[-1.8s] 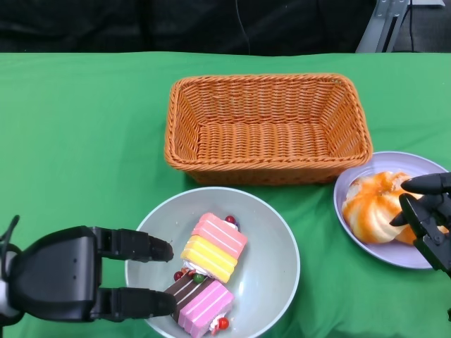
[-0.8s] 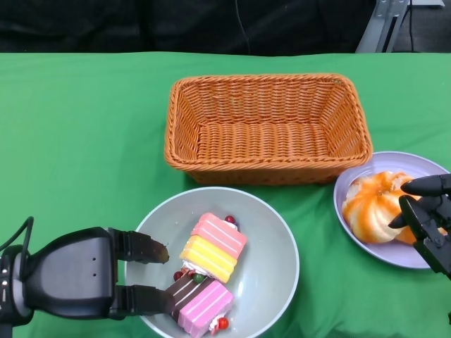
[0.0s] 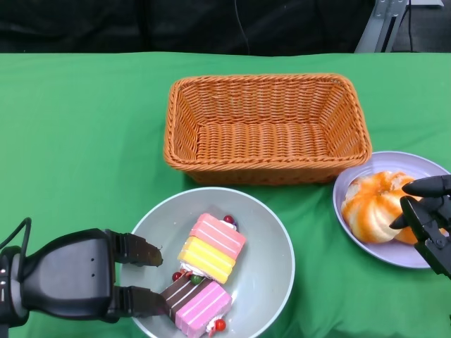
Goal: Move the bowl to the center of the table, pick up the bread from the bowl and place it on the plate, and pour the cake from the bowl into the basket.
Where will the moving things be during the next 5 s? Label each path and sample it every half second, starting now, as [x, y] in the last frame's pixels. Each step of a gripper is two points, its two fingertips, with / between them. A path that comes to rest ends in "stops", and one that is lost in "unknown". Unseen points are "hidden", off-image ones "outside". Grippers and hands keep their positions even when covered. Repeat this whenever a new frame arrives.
pale gray-blue bowl: [207, 266] [209, 264] [212, 263] [210, 262] [214, 263] [227, 262] [233, 260] [232, 253] [234, 238] [239, 214] [256, 193]
pink and yellow cake: [211, 248] [209, 246] [209, 244] [206, 243] [209, 244] [222, 243] [228, 242] [227, 234] [229, 218] [236, 193] [253, 174]
pink and brown cake: [196, 305] [197, 304] [200, 303] [200, 303] [204, 304] [210, 300] [212, 296] [212, 289] [215, 276] [222, 254] [242, 236]
left gripper: [121, 311]/[166, 306] [132, 315]/[171, 312] [141, 315]/[176, 311] [146, 317]/[179, 315] [151, 317]/[183, 320] [159, 309]/[182, 312] [163, 303]/[179, 305] [163, 297]/[176, 297] [164, 286]/[174, 287] [172, 270]/[180, 271] [195, 257]/[202, 256]
right gripper: [402, 198]/[402, 188] [403, 199]/[401, 190] [402, 200]/[400, 191] [402, 201]/[400, 191] [402, 202]/[401, 192] [402, 203]/[401, 193] [402, 203]/[401, 193] [402, 203]/[400, 194] [399, 205]/[398, 195] [397, 206]/[396, 196] [395, 207]/[391, 198]

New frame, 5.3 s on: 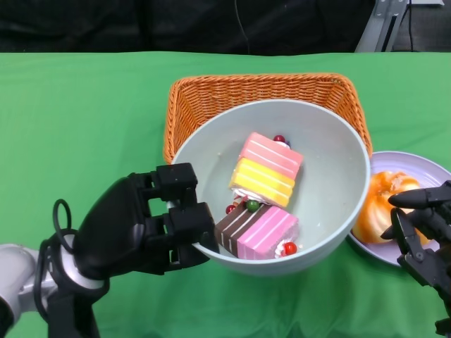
pale gray-blue bowl: [269, 187] [280, 171] [292, 155] [303, 139] [312, 122] [321, 105] [323, 88] [313, 74] [322, 66] [329, 66] [332, 72]
pink and yellow cake: [266, 170] [276, 158] [286, 145] [295, 132] [304, 122] [312, 111] [313, 101] [297, 94] [299, 90] hidden hidden
pink and brown cake: [256, 232] [268, 214] [280, 197] [292, 180] hidden hidden hidden hidden hidden hidden hidden
left gripper: [210, 254]/[216, 250] [225, 239]/[230, 226] [239, 225]/[245, 202] [254, 210]/[259, 178] [267, 194]/[269, 155] [281, 178]/[279, 131] [292, 162]/[287, 110] [295, 149]/[288, 95] [305, 136]/[293, 78] [315, 131]/[295, 70] [316, 127]/[290, 69]
right gripper: [394, 209]/[388, 200] [385, 217]/[379, 208] [376, 226]/[370, 216] [367, 234]/[362, 225] [363, 240]/[357, 230] [358, 245]/[353, 236] [354, 251]/[349, 241] [354, 250]/[350, 241] [354, 247]/[351, 237] [351, 248]/[349, 238] [349, 249]/[347, 240]

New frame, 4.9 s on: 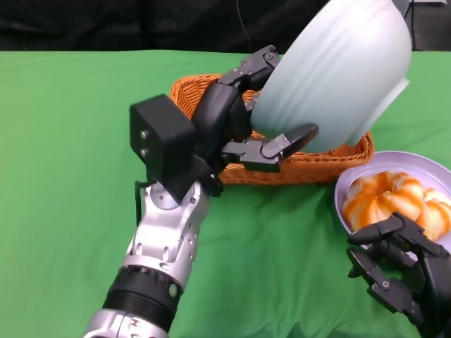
pale gray-blue bowl: [333, 70] [331, 76] [327, 76] [315, 73] [302, 69] [299, 66] [296, 64] [296, 60] [310, 50] [316, 43] [292, 48]
left gripper: [317, 128]/[292, 69] [311, 123]/[282, 68] [304, 116]/[274, 66] [293, 110]/[262, 64] [281, 102]/[249, 58] [278, 94]/[245, 57] [275, 85]/[241, 55] [276, 82]/[242, 54] [291, 99]/[264, 54] [298, 116]/[279, 60] [270, 129]/[271, 89]
right gripper: [350, 249]/[347, 239] [349, 249]/[346, 240] [348, 250]/[345, 241] [347, 251]/[344, 243] [347, 252]/[344, 244] [346, 253]/[343, 245] [345, 254]/[342, 246] [345, 254]/[341, 246] [344, 250]/[342, 241] [344, 246]/[342, 237] [343, 240]/[342, 231]

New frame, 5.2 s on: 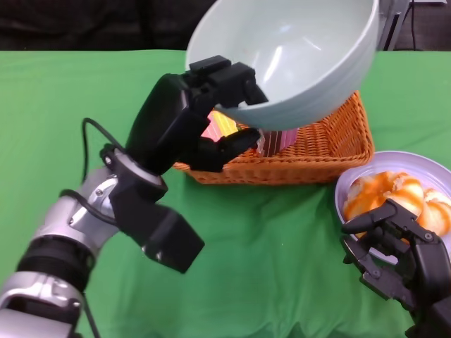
pale gray-blue bowl: [282, 49] [258, 113] [235, 177] [214, 240] [195, 266] [197, 254] [213, 247] [222, 249] stops
left gripper: [259, 134]/[267, 101] [224, 189]/[232, 171] [189, 245]/[198, 242] [156, 292]/[165, 299] [134, 315]/[142, 321] [144, 311]/[153, 315] [160, 306]/[183, 290] [160, 314]/[202, 258] [155, 292]/[195, 215] [158, 212]/[174, 165] [158, 175]/[163, 153]
right gripper: [343, 238]/[342, 229] [343, 234]/[341, 226] [343, 231]/[340, 223] [344, 227]/[341, 219] [343, 226]/[340, 219] [340, 229]/[338, 221] [339, 231]/[337, 224] [338, 233]/[336, 225] [337, 233]/[336, 225] [338, 233]/[336, 225] [340, 236]/[338, 228]

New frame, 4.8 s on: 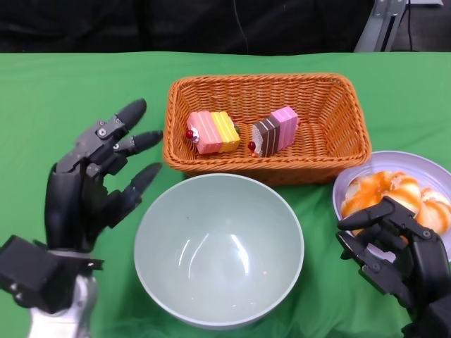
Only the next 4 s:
pale gray-blue bowl: [221, 251] [216, 247] [212, 244] [216, 245] [224, 248] stops
left gripper: [160, 165]/[162, 134] [154, 191]/[164, 180] [148, 218]/[166, 226] [150, 214]/[171, 229] [157, 194]/[178, 208] [162, 195]/[181, 211] [162, 198]/[181, 214] [161, 202]/[182, 217] [161, 205]/[182, 220]
right gripper: [339, 233]/[337, 225] [343, 240]/[340, 233] [347, 248]/[344, 241] [344, 236]/[341, 229] [339, 215]/[336, 209] [340, 211]/[337, 204] [342, 200]/[338, 193] [344, 189]/[340, 182] [345, 178]/[341, 170]

